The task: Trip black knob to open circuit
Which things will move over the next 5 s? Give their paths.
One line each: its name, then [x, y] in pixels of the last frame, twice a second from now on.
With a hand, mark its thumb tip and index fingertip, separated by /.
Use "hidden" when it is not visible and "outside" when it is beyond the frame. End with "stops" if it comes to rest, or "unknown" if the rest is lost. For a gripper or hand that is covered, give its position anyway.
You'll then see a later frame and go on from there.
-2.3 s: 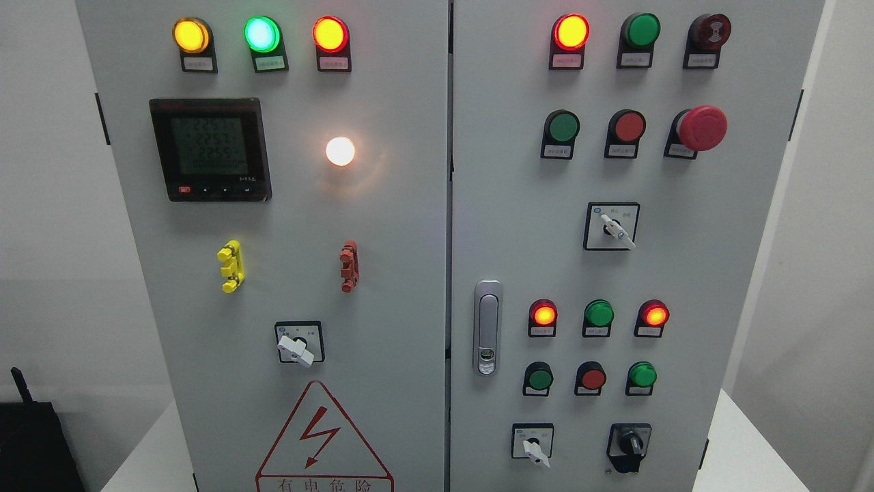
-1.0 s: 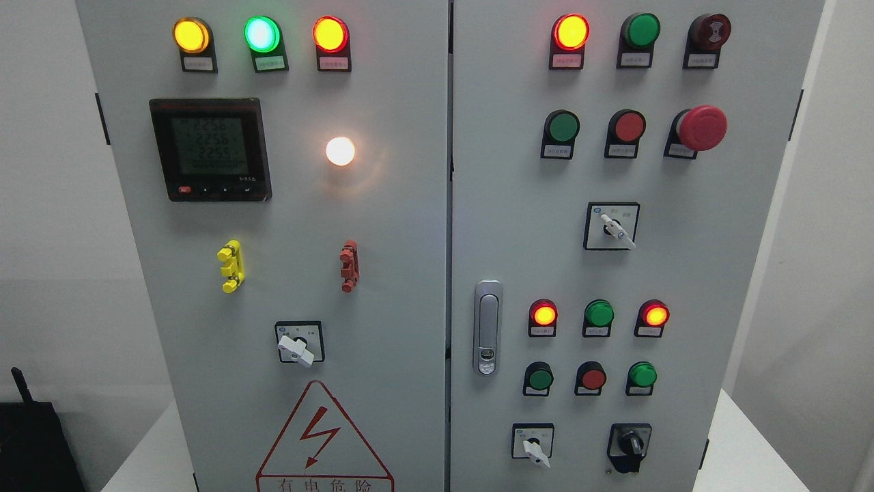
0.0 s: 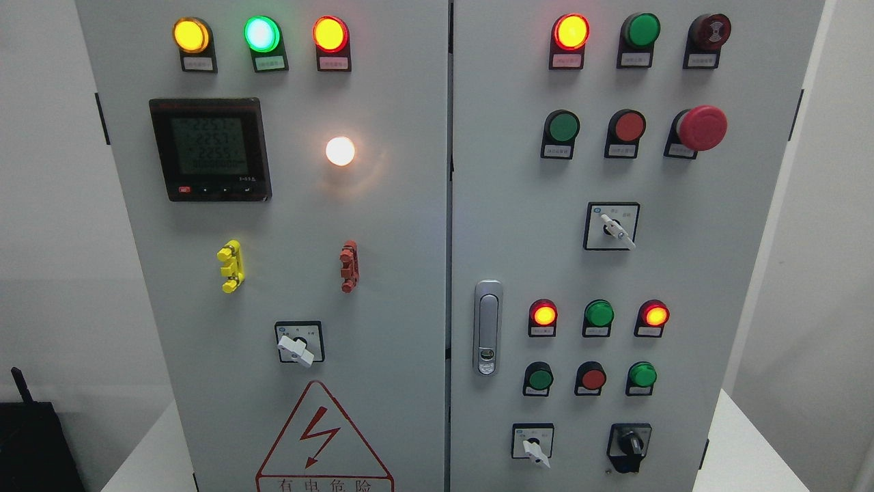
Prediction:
right robot hand: outside outside outside outside outside [639, 491]/[650, 474] [637, 491]/[649, 468] [634, 491]/[645, 464] [630, 491]/[641, 464] stops

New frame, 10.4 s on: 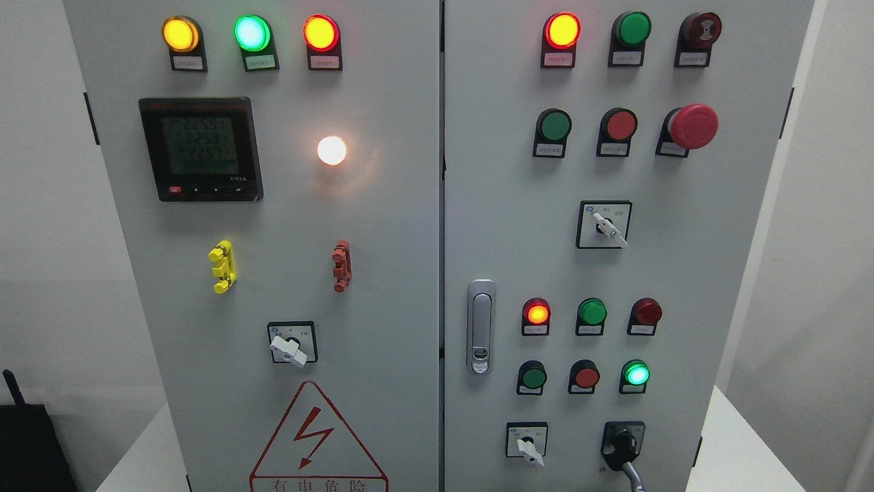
right robot hand: [615, 491]/[625, 465] [615, 491]/[626, 464] [617, 491]/[628, 463] [621, 491]/[632, 463] [627, 491]/[638, 462] [631, 491]/[640, 461] [638, 491]/[649, 462] [642, 491]/[653, 463] [646, 491]/[656, 471] [649, 491]/[660, 476] outside

